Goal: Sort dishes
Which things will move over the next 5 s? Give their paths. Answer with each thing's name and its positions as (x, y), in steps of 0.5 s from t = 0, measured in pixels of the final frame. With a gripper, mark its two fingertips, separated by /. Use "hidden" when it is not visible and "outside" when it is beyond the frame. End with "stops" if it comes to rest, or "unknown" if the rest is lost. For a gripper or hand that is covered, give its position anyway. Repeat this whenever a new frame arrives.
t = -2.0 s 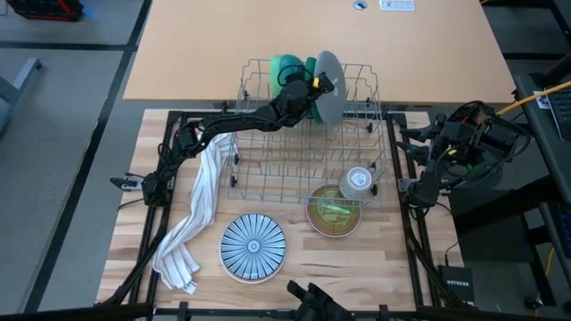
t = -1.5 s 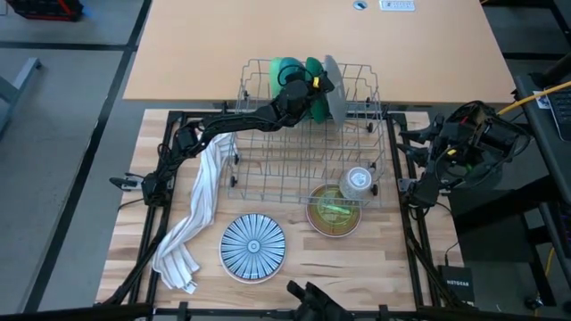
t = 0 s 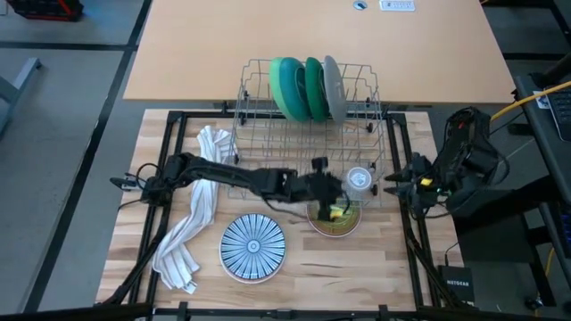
translucent green plate: (335, 208) (335, 208) (335, 208) (337, 209) (337, 209) (337, 208) (338, 212) (340, 222) (342, 232) (351, 235) (347, 214)
brown divided plate: (334, 210) (334, 210) (334, 210) (334, 210) (334, 210) (334, 210) (335, 212) (333, 217) (331, 222) stops
white plate: (334, 211) (334, 211) (334, 211) (334, 211) (334, 211) (334, 211) (335, 213) (333, 218) (331, 222) stops
robot's left gripper: (345, 181)/(346, 188) (330, 210)/(329, 217) (329, 221)/(327, 227) (331, 228)/(328, 233) (331, 223)/(329, 229) (331, 224)/(328, 229) (329, 224)/(327, 228) (328, 230)/(328, 231) (333, 251)/(333, 251) (346, 249)/(346, 249) (346, 232)/(346, 232)
robot's right gripper: (383, 190)/(384, 180) (373, 210)/(373, 201) (370, 213)/(371, 204) (369, 212)/(370, 202) (369, 212)/(370, 202) (369, 212)/(370, 202) (369, 212)/(370, 202) (369, 212)/(370, 202) (369, 212)/(370, 202) (369, 211)/(370, 202) (374, 204)/(374, 194)

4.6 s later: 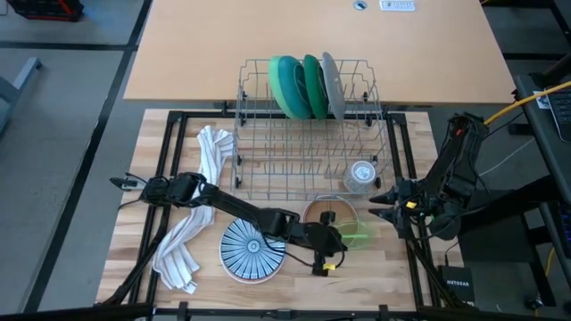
translucent green plate: (353, 235) (345, 209) (294, 162) (257, 156) (259, 153) (276, 149) (285, 136) (279, 137) (273, 138) (271, 141) (270, 148)
robot's left gripper: (347, 249)/(347, 249) (343, 222)/(343, 222) (297, 178)/(297, 178) (265, 167)/(265, 167) (261, 159)/(261, 159) (299, 153)/(299, 153) (282, 143)/(282, 143) (270, 145)/(270, 145) (269, 143)/(269, 143) (269, 147)/(269, 147) (268, 154)/(268, 154)
robot's right gripper: (370, 210)/(370, 201) (375, 202)/(375, 192) (375, 197)/(376, 186) stops

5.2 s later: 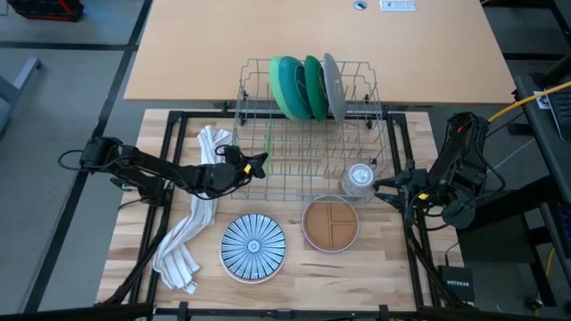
robot's left gripper: (268, 155)/(268, 155) (267, 154)/(269, 155) (263, 143)/(266, 145) (292, 185)/(293, 191) (320, 233)/(320, 240) (320, 241)/(319, 246) stops
robot's right gripper: (375, 194)/(376, 183) (375, 194)/(376, 183) (375, 194)/(376, 183) (375, 200)/(375, 190) (374, 206)/(374, 198) (364, 242)/(365, 232) (352, 241)/(354, 231) (351, 245)/(351, 234) (349, 245)/(348, 235) (344, 246)/(343, 241) (339, 254)/(339, 252)

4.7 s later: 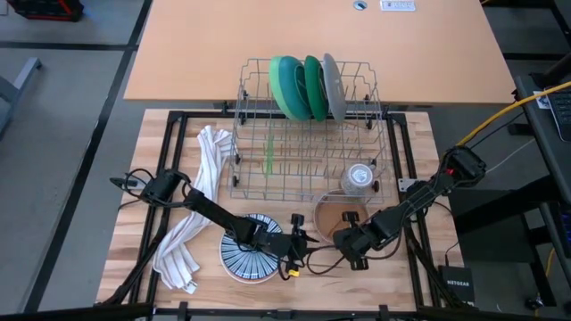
brown divided plate: (341, 218) (334, 229) (331, 233) (328, 235) (328, 235) (328, 235) (327, 235) (328, 237) (330, 240) (326, 210) (303, 162)
white plate: (341, 218) (333, 229) (330, 233) (327, 236) stops
robot's left gripper: (319, 243)/(319, 249) (319, 244)/(319, 250) (318, 250)/(317, 256) (314, 254)/(312, 260) (313, 259)/(313, 260) (315, 264)/(315, 265) (316, 264)/(316, 264) (318, 265)/(318, 265) (322, 271)/(322, 271) (324, 247)/(324, 247) (302, 182)/(302, 182)
robot's right gripper: (343, 246)/(343, 245) (338, 257)/(337, 257) (334, 261)/(334, 260) (330, 266)/(330, 265) (329, 267)/(329, 266) (331, 269)/(331, 268) (334, 271)/(332, 265) (336, 260)/(335, 248) (345, 230)/(345, 217) (368, 192)/(368, 179) (376, 185)/(376, 172)

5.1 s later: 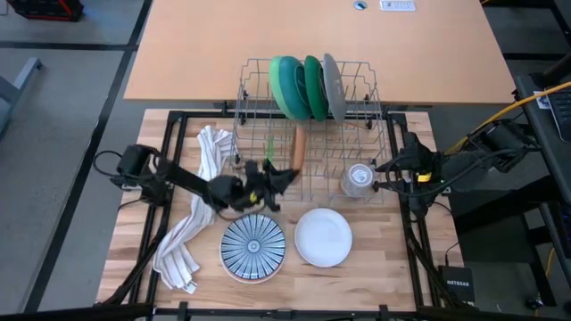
brown divided plate: (298, 152) (296, 147) (293, 145) (292, 148) (291, 152) (291, 154) (291, 155) (291, 156) (289, 157) (285, 155) (284, 156)
robot's left gripper: (299, 172)/(299, 172) (296, 158)/(296, 158) (295, 155)/(295, 155) (293, 153)/(293, 153) (295, 158)/(295, 158) (296, 162)/(296, 162) (296, 163)/(297, 164) (295, 162)/(298, 165) (295, 168)/(298, 173) (285, 162)/(290, 167) (285, 164)/(290, 169)
robot's right gripper: (376, 184)/(376, 171) (376, 183)/(376, 170) (376, 185)/(376, 172) (362, 192)/(364, 179) (351, 178)/(354, 166) (331, 167)/(332, 157) (318, 177)/(319, 167) (328, 180)/(329, 170) (333, 181)/(334, 171) stops

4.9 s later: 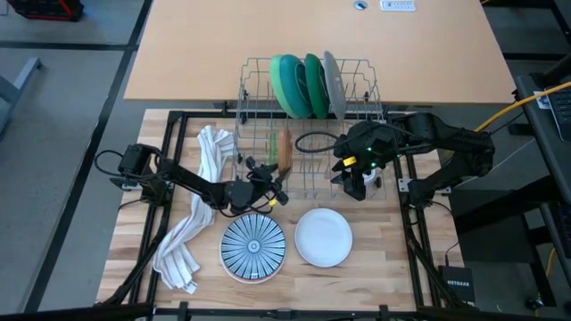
brown divided plate: (285, 155) (282, 157) (281, 161) (278, 165) (273, 169) (272, 171) (272, 171) (272, 171) (272, 171) (274, 169) (276, 166)
robot's left gripper: (285, 163)/(290, 169) (283, 163)/(290, 172) (274, 167)/(285, 178) (268, 164)/(279, 174) (257, 161)/(269, 169) (248, 179)/(258, 190) (252, 188)/(258, 195) (249, 178)/(254, 183) (246, 178)/(250, 182) (253, 176)/(256, 181) (255, 171)/(258, 176)
robot's right gripper: (333, 182)/(334, 171) (333, 182)/(334, 171) (333, 182)/(334, 171) (333, 182)/(334, 171) (336, 182)/(337, 172) (341, 187)/(342, 177) (341, 187)/(342, 176) (341, 187)/(342, 176) (341, 187)/(342, 176) (339, 187)/(339, 176) (329, 201)/(328, 191)

